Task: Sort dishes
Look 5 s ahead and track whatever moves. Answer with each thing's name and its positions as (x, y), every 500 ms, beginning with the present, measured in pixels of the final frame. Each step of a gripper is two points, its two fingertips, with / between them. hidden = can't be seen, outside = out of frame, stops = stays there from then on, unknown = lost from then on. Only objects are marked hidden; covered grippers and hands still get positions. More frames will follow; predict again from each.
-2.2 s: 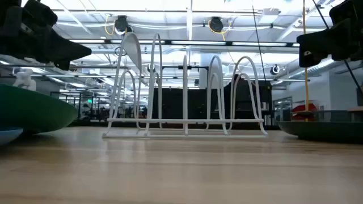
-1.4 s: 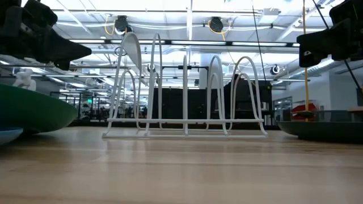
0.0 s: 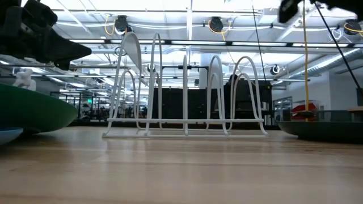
green plate: (20, 109) (20, 109) (20, 109) (20, 109) (20, 109) (20, 109) (21, 109) (27, 108) (40, 95) (50, 43) (67, 7)
robot's left gripper: (91, 52)/(90, 51) (90, 18)/(89, 16) outside outside outside outside outside outside outside outside outside
robot's right gripper: outside outside outside outside outside outside outside/(3, 82) outside/(0, 97) outside outside outside

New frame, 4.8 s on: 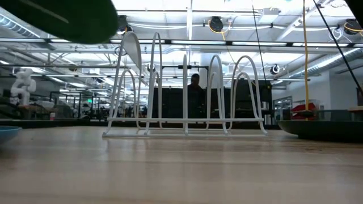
green plate: (57, 9) (87, 3) (115, 1) hidden hidden hidden hidden (194, 2) (191, 3) (178, 3) (160, 2)

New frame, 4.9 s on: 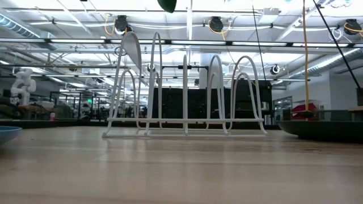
green plate: (167, 2) (142, 3) (139, 5) (141, 8) (143, 13) (140, 19) (140, 20) (145, 20) (150, 25) (153, 34) (147, 79)
white wire dish rack: (185, 93) (185, 93) (185, 93) (185, 93) (185, 93) (185, 93) (185, 93) (185, 93) (189, 94) (197, 93) (196, 93)

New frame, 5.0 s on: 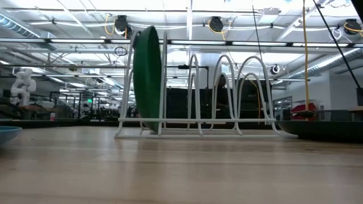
blue plate: (5, 134) (5, 134) hidden hidden hidden hidden hidden (8, 54) hidden hidden hidden

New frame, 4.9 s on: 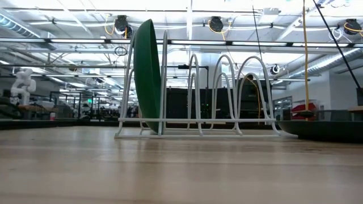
blue plate: hidden hidden hidden (202, 6) (191, 12) (181, 36) (180, 55) (181, 64) (182, 73) (182, 76) (182, 76)
robot's right gripper: outside outside outside outside outside outside (176, 20)/(176, 20) (175, 29)/(175, 30) (176, 18)/(179, 28) outside outside

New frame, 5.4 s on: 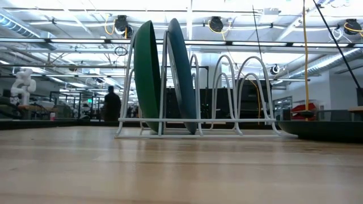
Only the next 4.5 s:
dark gray plate: (336, 131) (336, 131) (336, 131) (336, 131) (336, 131) (336, 131) (328, 106) (319, 75) (285, 29) (265, 2)
robot's right gripper: outside outside outside (290, 18)/(283, 26) (348, 100)/(338, 100) outside/(356, 137) (352, 140)/(352, 140) (315, 63)/(315, 63) outside outside

